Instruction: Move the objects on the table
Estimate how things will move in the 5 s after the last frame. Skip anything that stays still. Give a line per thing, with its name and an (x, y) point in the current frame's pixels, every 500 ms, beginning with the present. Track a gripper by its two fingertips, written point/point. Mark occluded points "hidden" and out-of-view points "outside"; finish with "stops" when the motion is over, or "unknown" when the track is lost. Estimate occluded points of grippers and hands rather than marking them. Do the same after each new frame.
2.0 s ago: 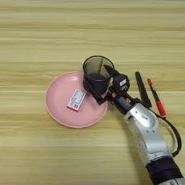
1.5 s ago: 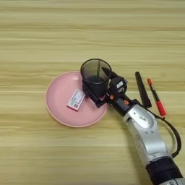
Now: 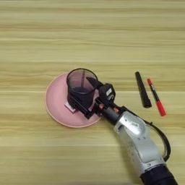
black mesh pen holder: (82, 88) (82, 88) (82, 88) (82, 88) (83, 87) (88, 82) (101, 70) (113, 63) (119, 64) (119, 68) (119, 72)
black robot gripper: (69, 95)/(86, 77) (68, 96)/(87, 78) (68, 97)/(87, 79) (68, 96)/(87, 79) (70, 95)/(88, 79) (74, 89)/(93, 74) (86, 77)/(107, 64) (97, 68)/(120, 58) (103, 68)/(126, 60) (104, 72)/(127, 64) (105, 76)/(126, 68)

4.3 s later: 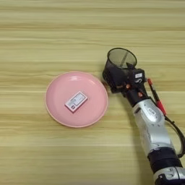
black mesh pen holder: (119, 67) (119, 70) (119, 72) stops
black robot gripper: (104, 71)/(127, 62) (105, 74)/(126, 66) (104, 74)/(126, 68) (103, 75)/(127, 68) (104, 79)/(129, 71) (108, 88)/(132, 82) (94, 97)/(116, 86) (85, 100)/(106, 87) (75, 102)/(96, 87) (66, 105)/(85, 88) (66, 106)/(85, 88)

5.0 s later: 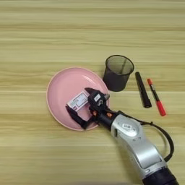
small white and red box: (78, 101) (79, 100) (81, 96) (83, 92) (86, 89) (102, 89) (120, 90) (140, 86) (159, 82) (171, 83) (178, 87)
black marker: (143, 90) (143, 90) (143, 90) (143, 90) (143, 90) (143, 90) (143, 90) (145, 90) (146, 90) stops
red and black marker: (157, 97) (157, 97) (157, 97) (157, 97) (157, 97) (157, 97) (157, 97) (161, 97) (165, 97) (166, 97) (166, 97)
black robot gripper: (66, 106)/(85, 88) (68, 104)/(84, 90) (69, 99)/(86, 86) (70, 95)/(87, 82) (73, 92)/(90, 78) (89, 90)/(108, 79) (108, 89)/(128, 81) (127, 83)/(149, 79) (146, 78)/(169, 77) (159, 78)/(182, 79) (167, 82)/(184, 83)

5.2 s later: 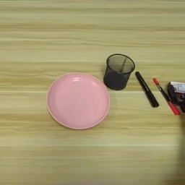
black robot gripper: (170, 83)/(184, 85) (171, 82)/(184, 84) (167, 81)/(184, 82) (162, 78)/(184, 79) (151, 74)/(178, 72) (139, 78)/(165, 71) (128, 82)/(152, 73) (118, 84)/(141, 72) (109, 82)/(132, 69) (105, 80)/(127, 67) (104, 77)/(125, 66)

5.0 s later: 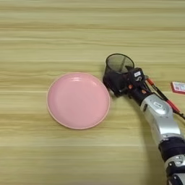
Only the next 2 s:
black mesh pen holder: (118, 71) (119, 70) (119, 68) (115, 66) (101, 74)
black robot gripper: (104, 77)/(125, 66) (104, 75)/(126, 64) (105, 73)/(126, 61) (100, 71)/(121, 59) (86, 80)/(106, 65)

